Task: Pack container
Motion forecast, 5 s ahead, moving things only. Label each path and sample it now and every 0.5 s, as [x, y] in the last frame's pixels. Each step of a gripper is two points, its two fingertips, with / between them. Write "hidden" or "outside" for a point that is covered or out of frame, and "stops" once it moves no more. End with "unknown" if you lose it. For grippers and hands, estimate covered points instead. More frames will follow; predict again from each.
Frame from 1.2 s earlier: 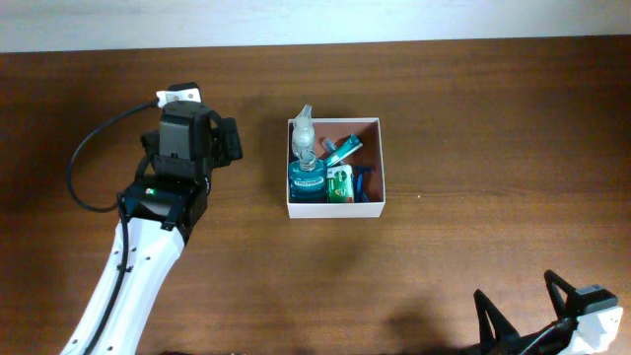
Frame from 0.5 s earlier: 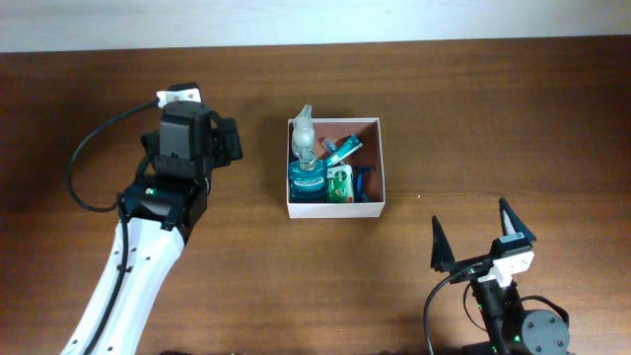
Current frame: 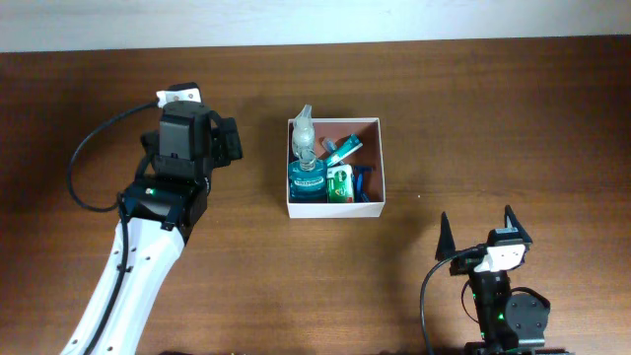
robot's left gripper: [170, 134]/[223, 125] [170, 134]/[223, 125] [170, 134]/[223, 125] [170, 140]/[223, 131] [98, 229]/[167, 215] [92, 303]/[159, 285] [125, 278]/[183, 264] [145, 220]/[198, 213] [148, 233]/[197, 222] stops

